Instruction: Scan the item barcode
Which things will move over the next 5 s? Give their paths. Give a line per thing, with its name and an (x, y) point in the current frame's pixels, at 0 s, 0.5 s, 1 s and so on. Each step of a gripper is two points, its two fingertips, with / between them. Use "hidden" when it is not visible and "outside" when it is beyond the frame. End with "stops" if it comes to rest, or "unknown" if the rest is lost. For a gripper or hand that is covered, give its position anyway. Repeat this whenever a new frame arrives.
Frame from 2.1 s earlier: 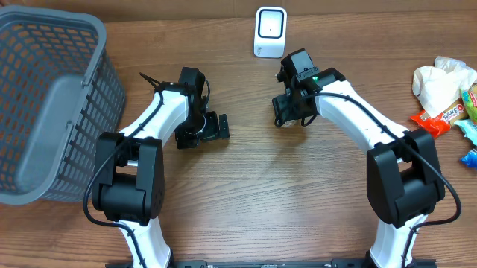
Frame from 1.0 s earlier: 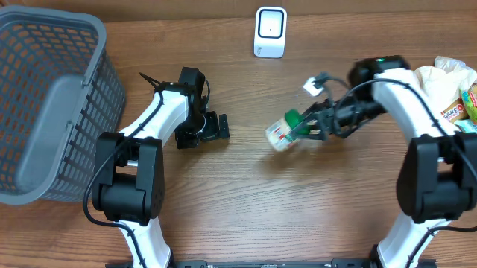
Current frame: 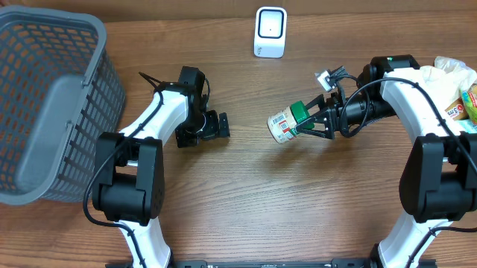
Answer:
white jar with green lid: (289, 123) (293, 113) (297, 103) (297, 88) (276, 55) (295, 30) (306, 20) (313, 13) hidden hidden hidden
robot's left gripper: (197, 144)/(227, 136) (197, 144)/(227, 136) (197, 144)/(227, 136) (197, 144)/(228, 135) (197, 143)/(228, 135) (198, 139)/(228, 131) (199, 136)/(229, 128) (199, 134)/(229, 126) stops
robot's right gripper: (297, 129)/(294, 118) (303, 117)/(300, 107) (306, 110)/(303, 99) (305, 100)/(302, 87) (275, 59)/(279, 48) (291, 38)/(308, 37) (305, 11)/(329, 8) (308, 7)/(333, 5) (278, 36)/(299, 27) (282, 29)/(303, 20) (283, 32)/(304, 22)

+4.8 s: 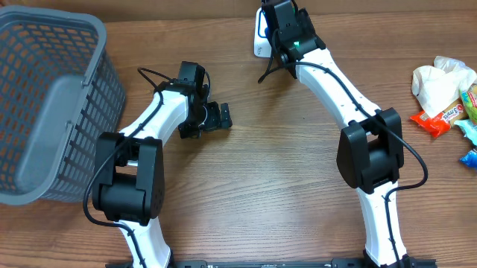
robot's left gripper: (199, 132)/(229, 124) (199, 132)/(229, 124) (199, 135)/(229, 127) (198, 138)/(228, 130) (198, 139)/(228, 130) (197, 143)/(228, 135) (197, 143)/(228, 135) (197, 143)/(228, 135) (197, 143)/(228, 135) (197, 143)/(227, 135) (197, 134)/(228, 128)
robot's right gripper: (282, 29)/(303, 19) (296, 33)/(319, 27) (421, 34)/(447, 46) (466, 69)/outside (457, 116)/(473, 138) (448, 137)/(459, 159) (457, 141)/(467, 164) (456, 134)/(470, 170) (457, 126)/(470, 164) (439, 99)/outside (396, 124)/(436, 134)

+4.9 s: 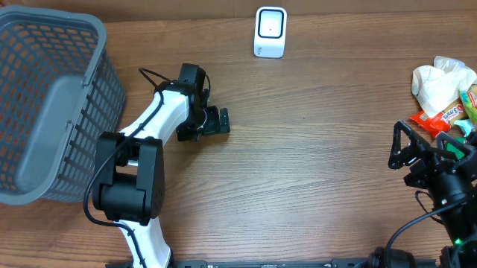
robot's left gripper: (197, 136)/(227, 130) (199, 130)/(229, 123) (199, 129)/(229, 123) (198, 133)/(228, 127) (197, 139)/(228, 133) (198, 136)/(228, 129) (206, 125)/(236, 120) (233, 118)/(261, 120) (240, 121)/(267, 118) (225, 101)/(255, 104) (180, 114)/(217, 124)
robot's right gripper: (397, 124)/(437, 134) (396, 114)/(435, 122) (385, 126)/(431, 126) (342, 159)/(386, 138) (334, 147)/(372, 138) (333, 177)/(368, 175) (336, 182)/(372, 181) (344, 177)/(381, 176) stops

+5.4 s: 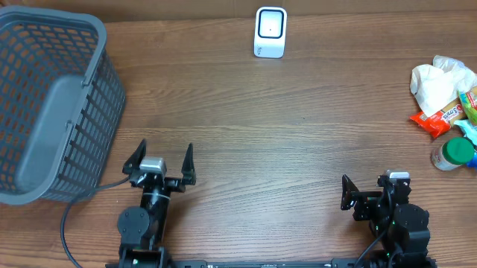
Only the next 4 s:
robot's left gripper: (149, 142)/(189, 146) (148, 155)/(188, 161) stops

